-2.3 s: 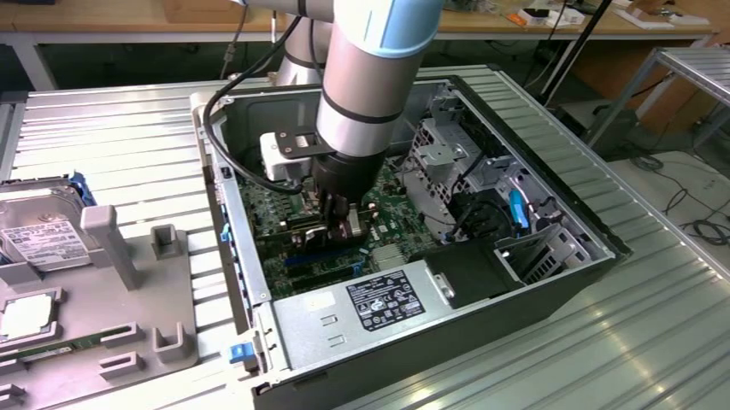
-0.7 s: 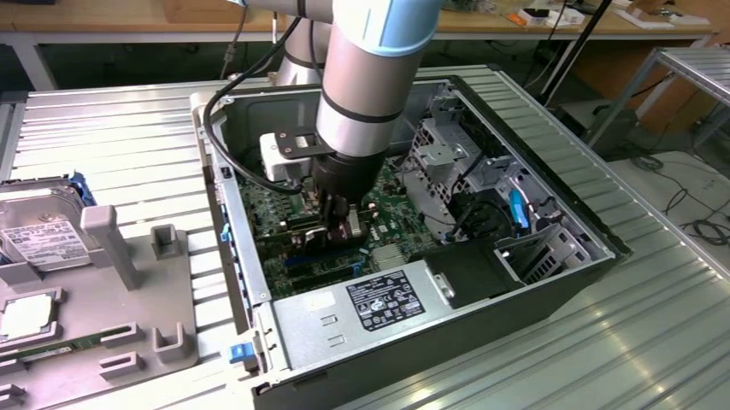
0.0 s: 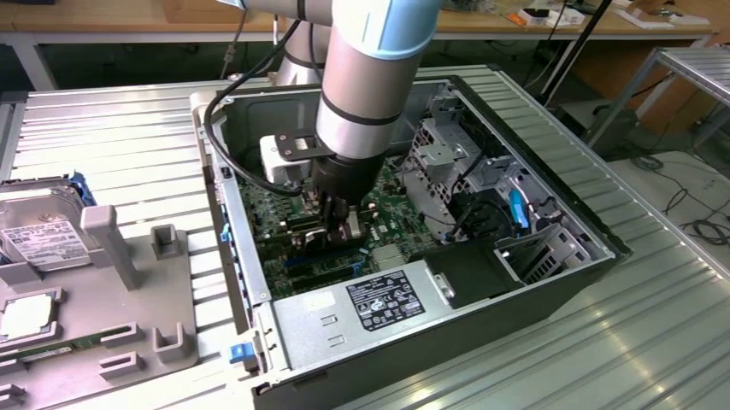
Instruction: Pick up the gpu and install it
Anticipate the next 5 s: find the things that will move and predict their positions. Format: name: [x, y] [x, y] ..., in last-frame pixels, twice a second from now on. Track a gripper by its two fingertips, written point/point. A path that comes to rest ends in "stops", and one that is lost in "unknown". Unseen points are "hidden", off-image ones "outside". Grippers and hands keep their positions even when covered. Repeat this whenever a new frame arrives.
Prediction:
gripper: [325, 234]/[329, 244] [325, 235]/[329, 245] [325, 235]/[328, 245] [323, 233]/[327, 243] [323, 233]/[327, 243] [321, 233]/[324, 244] [321, 233]/[324, 244] [319, 229]/[326, 247] [320, 221]/[327, 239] [321, 219]/[322, 222] [322, 221]/[322, 221]

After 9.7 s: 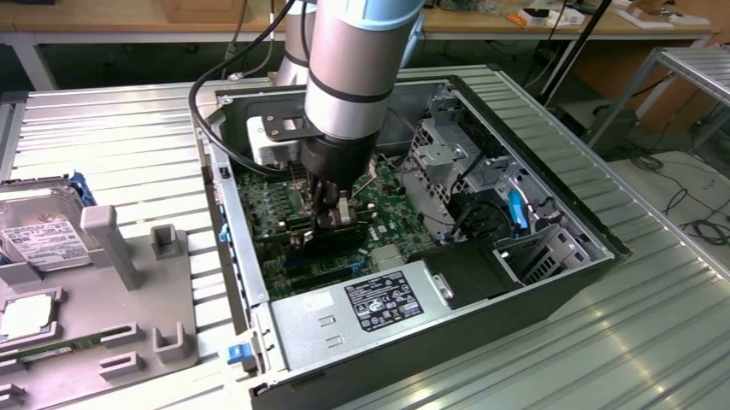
gripper: [320, 227]/[320, 228] [319, 228]/[319, 228] [319, 226]/[319, 226] [313, 225]/[314, 226] [305, 226]/[305, 227] [294, 226]/[294, 227] [285, 227]/[285, 227] [279, 226]/[279, 226] [270, 226]/[270, 226] [264, 226]/[264, 226] [258, 227]/[258, 227]

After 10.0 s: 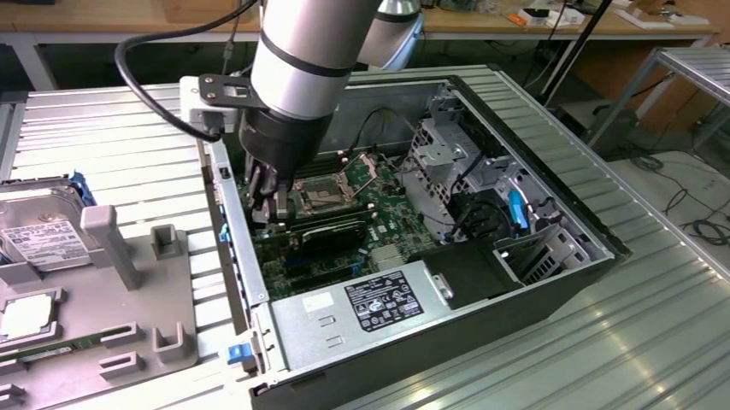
gripper: [253, 225]/[254, 226] [255, 226]/[255, 226] [262, 225]/[262, 225] [273, 222]/[273, 222] [280, 219]/[280, 220] [287, 219]/[287, 219] [296, 219]/[296, 219] [300, 219]/[300, 220] [318, 219]/[318, 220] [323, 221]/[323, 222] [324, 224]/[324, 225]

